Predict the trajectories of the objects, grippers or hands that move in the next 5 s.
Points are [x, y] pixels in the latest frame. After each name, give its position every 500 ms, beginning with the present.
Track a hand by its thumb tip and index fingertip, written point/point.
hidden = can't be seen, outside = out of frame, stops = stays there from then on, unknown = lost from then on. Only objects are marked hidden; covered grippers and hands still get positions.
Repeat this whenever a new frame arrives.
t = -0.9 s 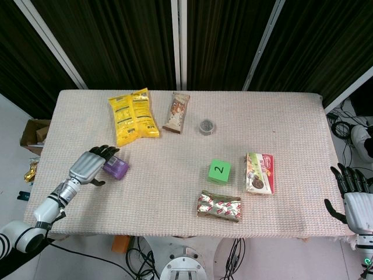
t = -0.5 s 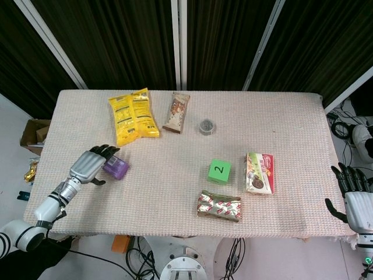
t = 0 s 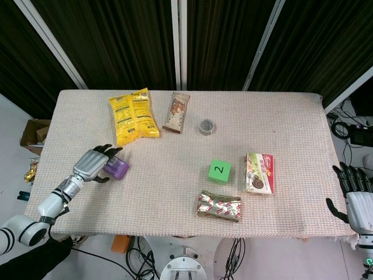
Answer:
purple plastic box: [115, 167] [115, 167] [116, 167] [101, 156] [96, 159] [96, 162] [100, 163] stops
left robot hand: [110, 178]/[122, 148] [111, 176]/[124, 148] [112, 174]/[124, 148] [100, 165]/[112, 140] [97, 167]/[113, 148] [98, 169]/[117, 153] [101, 170]/[122, 156] [98, 177]/[115, 153] [104, 182]/[114, 146] [95, 174]/[108, 140] [95, 174]/[112, 142]

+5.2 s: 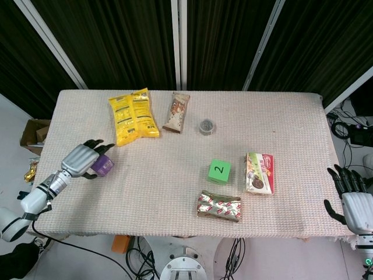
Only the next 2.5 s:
purple plastic box: [101, 164] [101, 164] [100, 166] [95, 161] [91, 171] hidden
left robot hand: [97, 176]/[115, 145] [96, 174]/[112, 143] [100, 174]/[115, 142] [94, 170]/[111, 144] [93, 174]/[115, 154] [101, 178]/[122, 157]

